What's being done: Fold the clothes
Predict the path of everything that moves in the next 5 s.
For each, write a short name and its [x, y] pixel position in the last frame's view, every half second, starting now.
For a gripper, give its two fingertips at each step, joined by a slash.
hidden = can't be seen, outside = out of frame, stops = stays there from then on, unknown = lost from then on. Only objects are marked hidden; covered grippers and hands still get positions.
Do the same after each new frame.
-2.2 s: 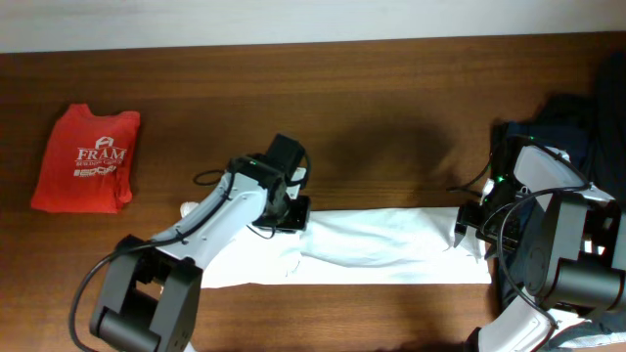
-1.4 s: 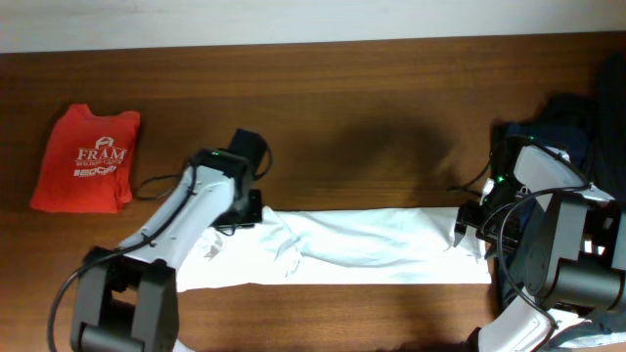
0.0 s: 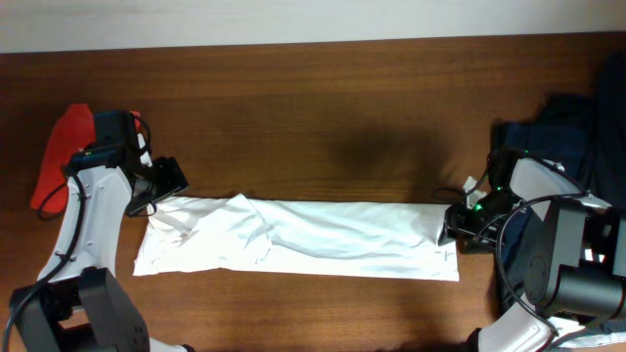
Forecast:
white shirt: [296, 238] [295, 238] [297, 236] [301, 235] [292, 235] [292, 235] [292, 235] [267, 230] [238, 225] [231, 222] [247, 222]
robot's left gripper: [147, 196]/[178, 179] [147, 196]/[179, 179] [147, 198]/[180, 180] [147, 199]/[180, 181] [147, 199]/[180, 181] [147, 199]/[180, 181] [148, 220]/[190, 201] [187, 233]/[209, 229] [181, 226]/[181, 226] [200, 195]/[201, 194] [275, 197]/[276, 197]
robot's right gripper: [439, 243]/[462, 251] [433, 248]/[446, 252] [473, 210]/[473, 210] [385, 218]/[387, 218] [350, 223]/[353, 222] [329, 229]/[342, 224] [359, 217]/[377, 214] [372, 213]/[394, 210] [377, 210]/[400, 207] [406, 203]/[429, 203] [407, 204]/[430, 203]

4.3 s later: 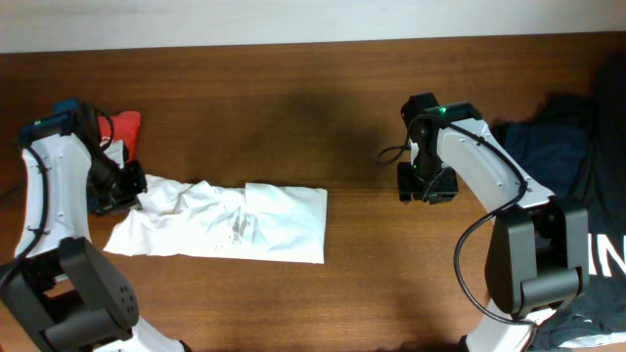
white shirt: [223, 222] [240, 222] [256, 223] [273, 223] [273, 223] [273, 223] [292, 230] [298, 230] [303, 230] stops
robot's left gripper: [138, 204]/[138, 204] [260, 199]/[260, 199] [284, 199]/[285, 199] [279, 168]/[303, 171] [226, 168]/[252, 164] [223, 188]/[248, 184] [219, 196]/[244, 193] [224, 213]/[245, 210] [253, 202]/[276, 202] [251, 230]/[273, 230] [243, 229]/[268, 225]
robot's right gripper: [406, 202]/[429, 202] [407, 203]/[430, 203] [407, 204]/[430, 204] [397, 207]/[421, 206] [306, 238]/[324, 227] [286, 258]/[310, 241] [354, 231]/[354, 231] [394, 210]/[400, 209] [314, 224]/[318, 221] [352, 208]/[359, 206] [404, 210]/[412, 210]

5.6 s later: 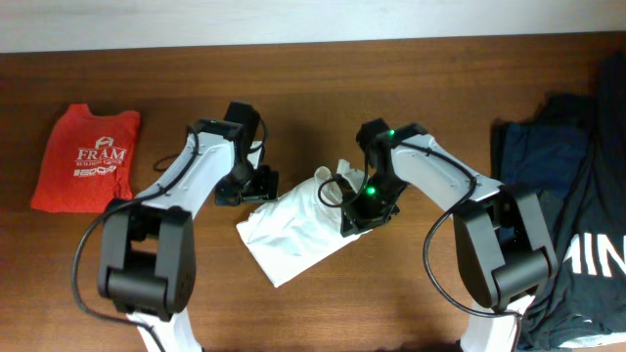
white shirt: [303, 228] [313, 228] [317, 229] [320, 231] [271, 204] [140, 149] [99, 144] [92, 147] [89, 149] stops
robot's left gripper: [237, 200]/[272, 198] [237, 239]/[268, 236] [267, 176]/[302, 184] [294, 197]/[313, 201] [271, 172]/[271, 172] [110, 121]/[111, 121] [77, 108]/[79, 108] [8, 126]/[62, 113] [199, 133]/[245, 138] [186, 179]/[238, 181] [170, 244]/[226, 253]
robot's right gripper: [343, 236]/[354, 233] [363, 202]/[378, 198] [382, 176]/[398, 172] [412, 178]/[428, 176] [423, 176]/[439, 175] [424, 178]/[440, 177] [425, 182]/[441, 181] [426, 185]/[442, 183] [396, 176]/[435, 181] [437, 198]/[487, 202] [455, 232]/[511, 231]

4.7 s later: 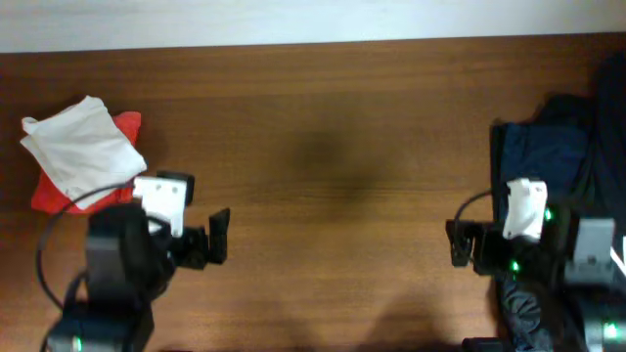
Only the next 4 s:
robot's left gripper: [173, 205]/[229, 212] [171, 254]/[226, 262] [172, 256]/[226, 264] [172, 256]/[226, 264] [171, 257]/[226, 264] [173, 218]/[227, 227] [174, 223]/[226, 230] stops
robot's right gripper: [448, 224]/[502, 223] [458, 232]/[514, 231] [442, 208]/[498, 198] [433, 216]/[483, 210] stops

